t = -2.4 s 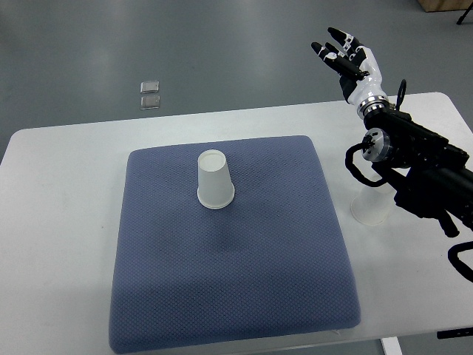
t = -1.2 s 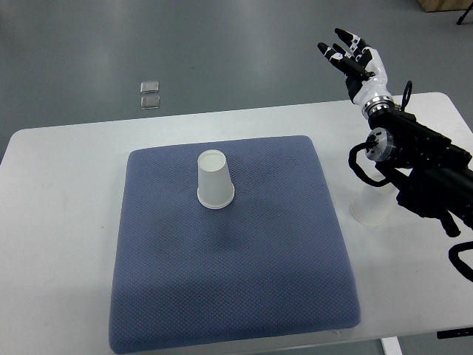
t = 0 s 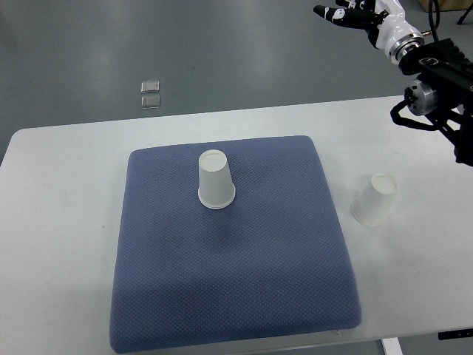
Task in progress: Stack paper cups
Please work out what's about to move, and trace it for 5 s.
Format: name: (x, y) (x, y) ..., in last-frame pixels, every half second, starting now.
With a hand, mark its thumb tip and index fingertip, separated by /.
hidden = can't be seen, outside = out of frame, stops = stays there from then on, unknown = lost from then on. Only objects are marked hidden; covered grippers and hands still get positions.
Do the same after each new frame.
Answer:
white paper cup: (373, 200) (373, 200) (373, 200) (373, 200) (373, 200) (373, 200) (373, 200) (375, 199) (376, 200) (373, 192) (362, 148)
black and white robot hand: (315, 10)/(331, 0) (344, 90)/(324, 58) (394, 154)/(366, 135) (394, 190)/(366, 173) (392, 198)/(363, 182) (387, 212)/(360, 197) (387, 211)/(361, 196) (387, 210)/(363, 197) (383, 209)/(363, 198) (377, 199)/(360, 190) (367, 155)/(348, 145)

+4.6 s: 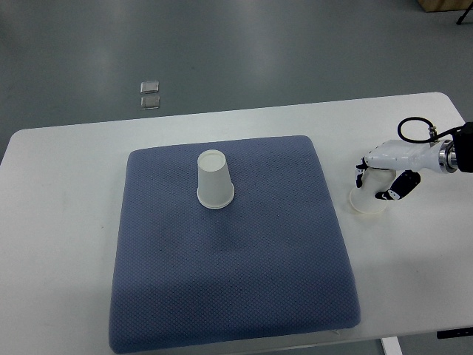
white paper cup: (372, 189) (359, 138) (295, 118) (233, 134) (208, 142) (204, 143) (202, 151) (204, 152) (207, 160) (212, 171) (214, 175)
black and white robot hand: (376, 196)/(359, 186) (364, 144)/(345, 135) (301, 123)/(278, 116) (238, 140)/(215, 137) (212, 149)/(189, 146) (207, 151)/(185, 147) (205, 158)/(183, 154) (206, 159)/(185, 155) (209, 165)/(187, 162) (212, 170)/(185, 163) (227, 146)/(199, 132)

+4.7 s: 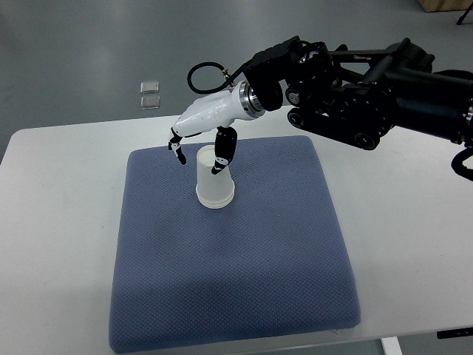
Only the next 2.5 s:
black and white robot hand: (214, 172)/(184, 163) (236, 129)/(210, 110) (262, 89)/(247, 63) (292, 69)/(296, 44) (303, 74)/(314, 60) (302, 70)/(310, 54)

